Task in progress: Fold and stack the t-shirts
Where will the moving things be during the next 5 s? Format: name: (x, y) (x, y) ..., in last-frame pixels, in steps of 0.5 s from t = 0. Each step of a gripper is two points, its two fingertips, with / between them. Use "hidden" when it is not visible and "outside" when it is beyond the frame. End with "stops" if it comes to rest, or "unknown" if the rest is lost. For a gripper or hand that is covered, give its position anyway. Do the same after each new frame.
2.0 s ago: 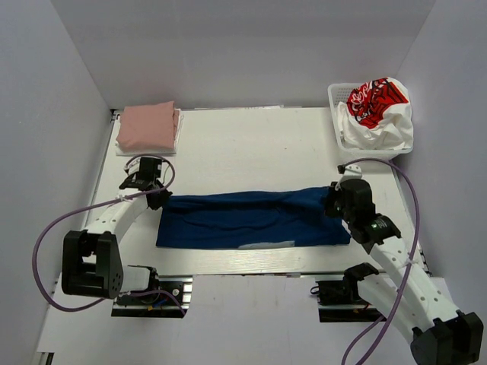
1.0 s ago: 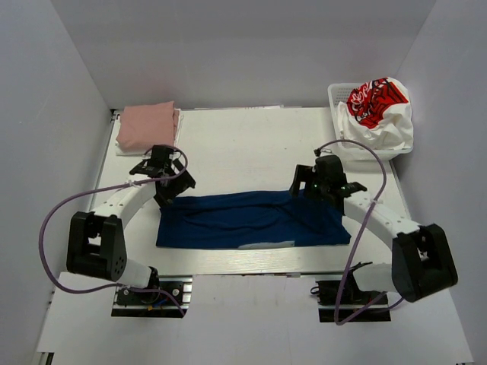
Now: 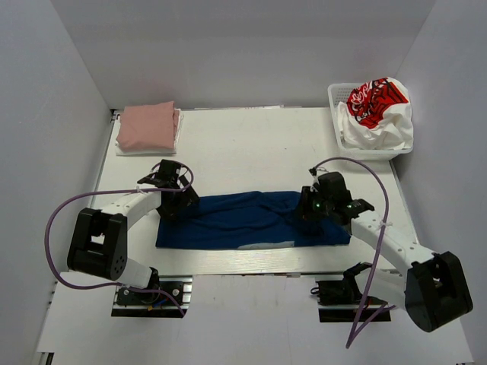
navy blue printed t-shirt: (253, 221) (251, 221) (249, 221) (247, 221) (247, 221) (247, 221) (247, 221) (247, 219) (237, 198) (237, 203) (236, 199)
robot's left gripper: (176, 218)/(196, 203) (174, 217)/(194, 203) (172, 217)/(193, 203) (171, 216)/(192, 203) (170, 216)/(191, 203) (171, 210)/(192, 197) (173, 205)/(194, 192) (170, 215)/(192, 203) (186, 227)/(207, 215) (188, 217)/(213, 211) (206, 240)/(213, 240)
robot's right gripper: (293, 213)/(299, 213) (290, 208)/(311, 208) (272, 219)/(290, 215) (274, 220)/(295, 215) (294, 217)/(307, 217) (287, 208)/(310, 207) (275, 205)/(296, 204) (285, 210)/(307, 213) (260, 156)/(279, 153) (254, 144)/(274, 138) (258, 167)/(278, 168)

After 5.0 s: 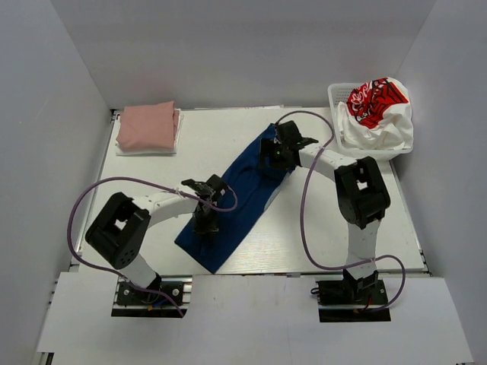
navy blue printed t-shirt: (236, 199) (242, 195) (252, 190) (253, 190) (253, 190) (253, 190) (253, 190) (253, 190) (253, 173) (253, 165) (250, 162)
robot's left gripper: (206, 240)/(213, 240) (225, 248)/(240, 252) (248, 241)/(272, 250) (210, 241)/(237, 241) (208, 253)/(231, 251) (223, 257)/(232, 257) (226, 260)/(227, 260) (224, 255)/(225, 255) (238, 199)/(239, 199) (236, 165)/(237, 164) (234, 159)/(236, 159)
robot's right gripper: (258, 167)/(278, 168) (242, 146)/(261, 148) (245, 139)/(262, 138) (260, 173)/(279, 168) (269, 246)/(287, 245) (263, 263)/(279, 264) (271, 266)/(271, 266) (268, 254)/(268, 254) (267, 204)/(267, 204) (272, 173)/(272, 173) (270, 169)/(270, 169)

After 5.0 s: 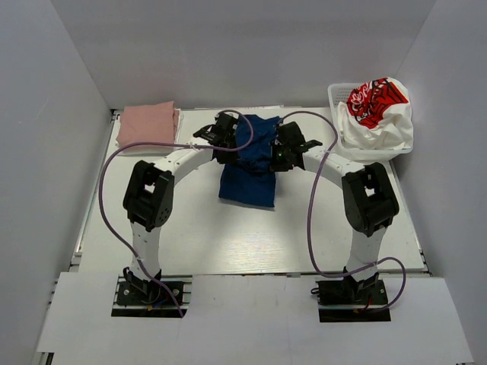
navy blue printed t-shirt: (250, 162) (250, 160) (252, 160) (252, 160) (253, 163) (252, 178) (251, 177) (250, 178) (253, 168) stops
robot's left gripper: (234, 160)/(235, 160) (218, 154)/(241, 151) (204, 193)/(224, 190) (217, 196)/(224, 194) (223, 200)/(223, 200) (223, 206)/(223, 206) (224, 170)/(224, 170) (225, 148)/(225, 148) (233, 137)/(245, 134) (224, 135)/(246, 130) (232, 149)/(253, 147)
robot's right gripper: (269, 169)/(269, 169) (255, 167)/(275, 167) (255, 192)/(274, 192) (260, 200)/(277, 203) (270, 203)/(270, 203) (274, 214)/(274, 214) (273, 193)/(273, 193) (277, 174)/(277, 174) (272, 150)/(285, 157) (273, 140)/(291, 144) (262, 150)/(278, 153)

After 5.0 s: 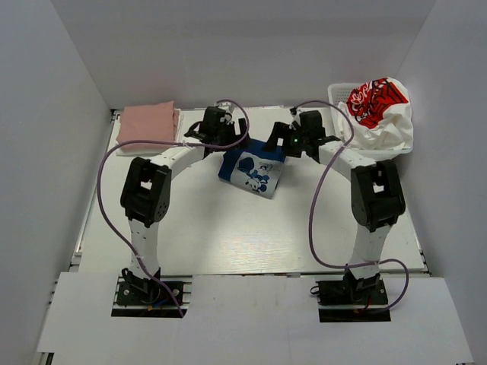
navy blue printed t-shirt: (253, 167) (257, 185) (257, 205) (256, 200) (257, 194) (257, 194) (258, 192) (255, 183) (227, 163) (187, 123) (172, 113)
robot's left gripper: (233, 146)/(253, 144) (232, 189)/(252, 188) (228, 187)/(250, 189) (229, 189)/(251, 190) (225, 182)/(247, 181) (222, 194)/(244, 192) (235, 196)/(247, 195) (237, 183)/(239, 183) (205, 153)/(207, 154) (176, 117)/(179, 119) (159, 97)/(162, 98)
robot's right gripper: (263, 149)/(280, 152) (257, 172)/(273, 174) (256, 181)/(274, 178) (255, 176)/(272, 178) (258, 166)/(274, 169) (261, 167)/(278, 169) (266, 169)/(283, 171) (274, 169)/(292, 169) (281, 169)/(301, 170) (283, 168)/(303, 170) (282, 171)/(302, 173)

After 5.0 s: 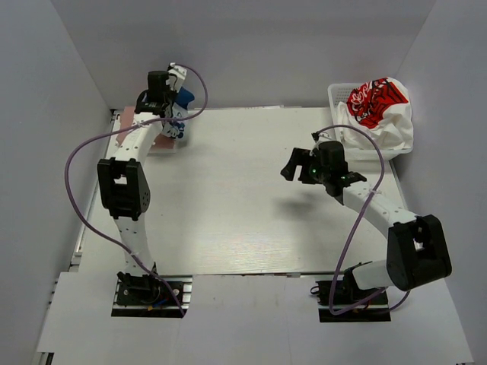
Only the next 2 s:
navy blue printed t-shirt: (170, 113) (153, 116) (149, 119) stops
robot's left gripper: (157, 100)/(160, 101) (129, 110)/(132, 111) (124, 116)/(131, 118) (101, 104)/(125, 102) (120, 113)/(143, 107)

